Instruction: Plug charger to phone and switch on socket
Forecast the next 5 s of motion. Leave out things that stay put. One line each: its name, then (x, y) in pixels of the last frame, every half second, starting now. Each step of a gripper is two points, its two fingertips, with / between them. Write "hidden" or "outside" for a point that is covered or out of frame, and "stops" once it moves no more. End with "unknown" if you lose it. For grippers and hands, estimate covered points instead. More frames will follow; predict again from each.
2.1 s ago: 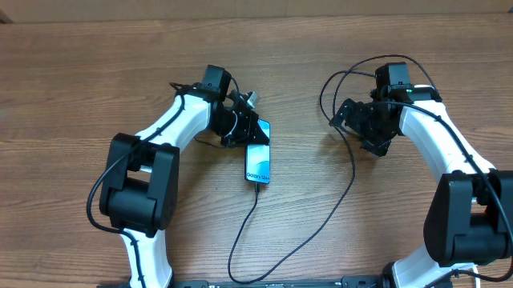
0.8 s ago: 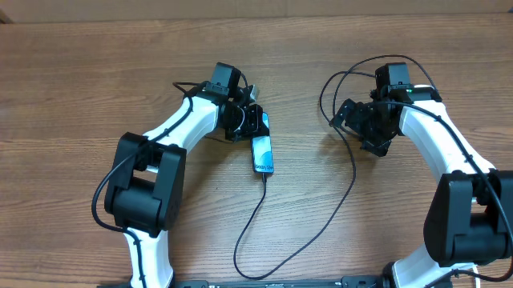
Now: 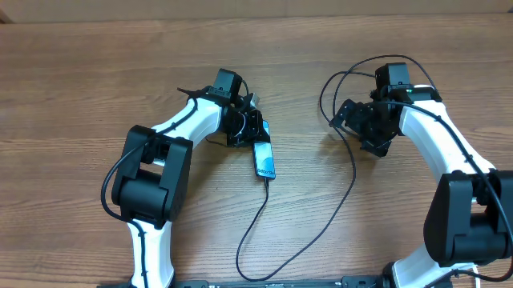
robot's left gripper: (266, 140)/(269, 139) (264, 141)/(272, 138) (263, 141)/(273, 137) (262, 142)/(278, 135) (259, 144)/(277, 137) (256, 146)/(274, 139) (251, 148)/(271, 141) (241, 151)/(265, 144) (199, 142)/(229, 139) (167, 128)/(215, 125) (160, 132)/(210, 130)

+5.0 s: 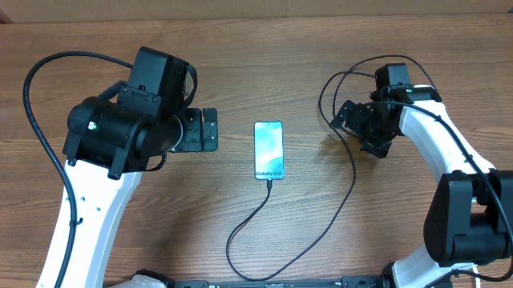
robot's right gripper: (334, 126)/(363, 147) (333, 127)/(363, 147) (399, 85)/(431, 109) (448, 83)/(481, 110) (444, 87)/(475, 113) (426, 95)/(455, 118) (425, 92)/(454, 113) (417, 99)/(446, 120) (418, 95)/(447, 115) stops

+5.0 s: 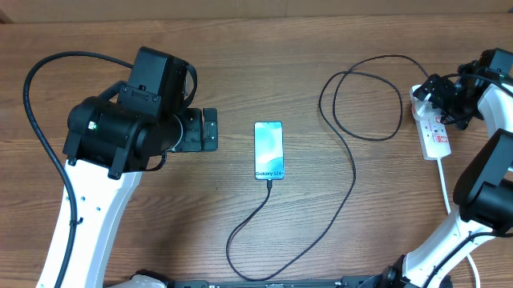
robot's right gripper: (417, 94)/(445, 114) (413, 96)/(441, 115) (412, 97)/(440, 116) (411, 100)/(439, 118) (412, 100)/(440, 120) (412, 98)/(441, 117) (412, 99)/(440, 117) (410, 100)/(439, 117) (408, 99)/(437, 116) (408, 99)/(437, 116) (403, 102)/(430, 120)

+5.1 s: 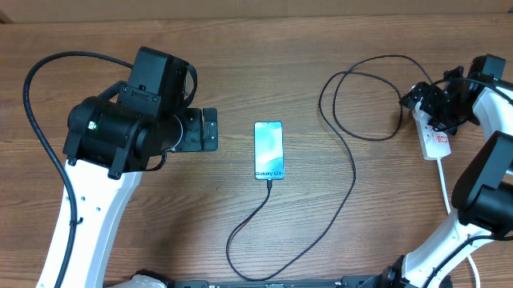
robot's left gripper: (160, 132)/(210, 130) (160, 132)/(210, 130) (160, 132)/(210, 130) (160, 132)/(210, 130) (160, 132)/(210, 130) (160, 132)/(210, 130) (160, 132)/(210, 130) (160, 132)/(210, 130) (165, 111)/(212, 109) (175, 124)/(218, 128) (156, 145)/(198, 151)
robot's right gripper: (402, 102)/(429, 120) (398, 108)/(425, 128) (418, 100)/(449, 124) (450, 104)/(485, 135) (463, 105)/(500, 139) stops

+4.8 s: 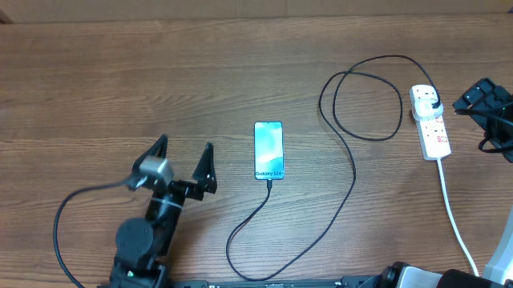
robot's left gripper: (166, 137)/(208, 145) (144, 151)/(186, 154) (141, 165)/(182, 166) (143, 166)/(185, 171) stops
robot's right gripper: (463, 105)/(500, 139) (463, 105)/(500, 139) (463, 105)/(500, 139) (463, 105)/(500, 139) (463, 105)/(500, 139) (463, 105)/(500, 140) (463, 105)/(500, 139) (470, 85)/(504, 121) (413, 87)/(444, 114) (379, 132)/(411, 145) (364, 161)/(401, 162)

